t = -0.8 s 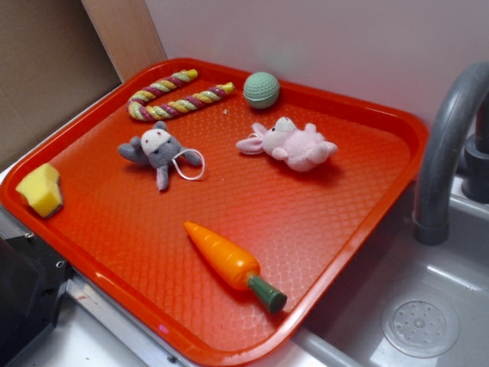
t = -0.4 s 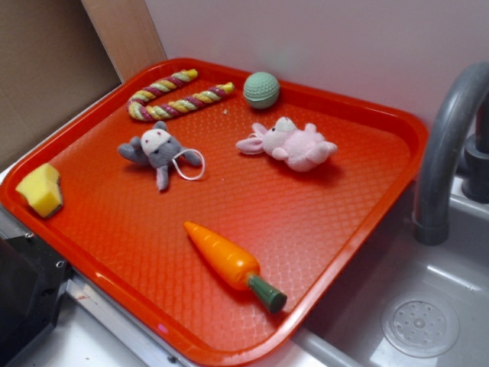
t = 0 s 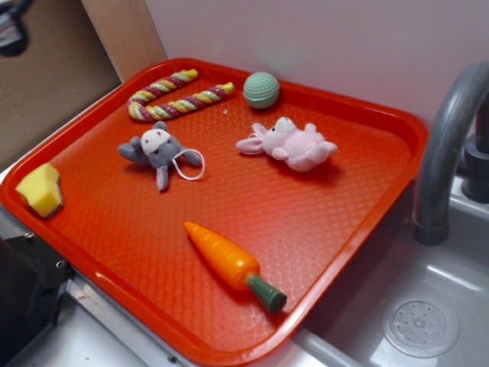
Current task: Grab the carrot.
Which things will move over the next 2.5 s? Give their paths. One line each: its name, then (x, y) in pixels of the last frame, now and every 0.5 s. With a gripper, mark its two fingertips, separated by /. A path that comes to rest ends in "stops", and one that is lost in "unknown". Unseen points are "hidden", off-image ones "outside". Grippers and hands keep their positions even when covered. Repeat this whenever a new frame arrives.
orange toy carrot: (234, 264) (234, 264) (234, 264) (234, 264) (230, 267) (223, 263)
robot's right gripper: (18, 0)/(31, 38) (196, 36)/(173, 86) (276, 151)/(209, 202) (280, 227)/(207, 266) (269, 265)/(203, 309) (270, 272)/(225, 310)

